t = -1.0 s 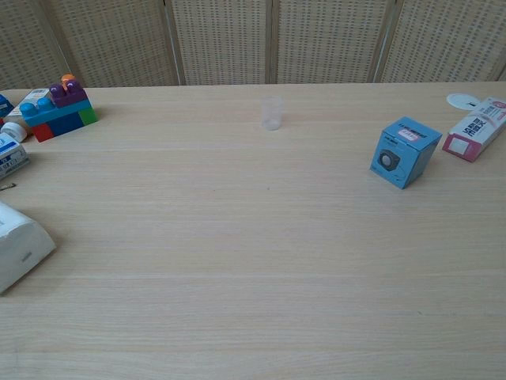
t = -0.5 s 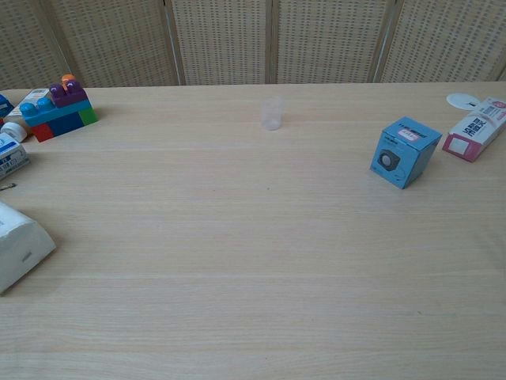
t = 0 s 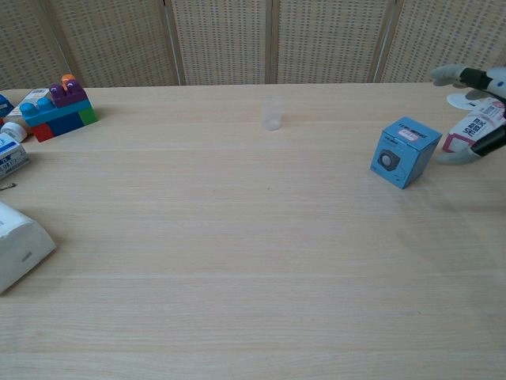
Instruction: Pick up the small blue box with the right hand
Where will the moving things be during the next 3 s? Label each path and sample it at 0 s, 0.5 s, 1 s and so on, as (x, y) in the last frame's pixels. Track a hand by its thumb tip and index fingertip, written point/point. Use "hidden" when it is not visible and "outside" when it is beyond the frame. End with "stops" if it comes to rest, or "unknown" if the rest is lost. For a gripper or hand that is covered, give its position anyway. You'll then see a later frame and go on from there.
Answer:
small blue box: (406, 153) (406, 153) (406, 153) (407, 146) (399, 124) (387, 54) (386, 2)
right robot hand: (437, 159)/(431, 74) (406, 169)/(405, 98) (395, 169)/(402, 110) (401, 158)/(413, 109) (394, 138)/(411, 91) (383, 84)/(406, 27) outside

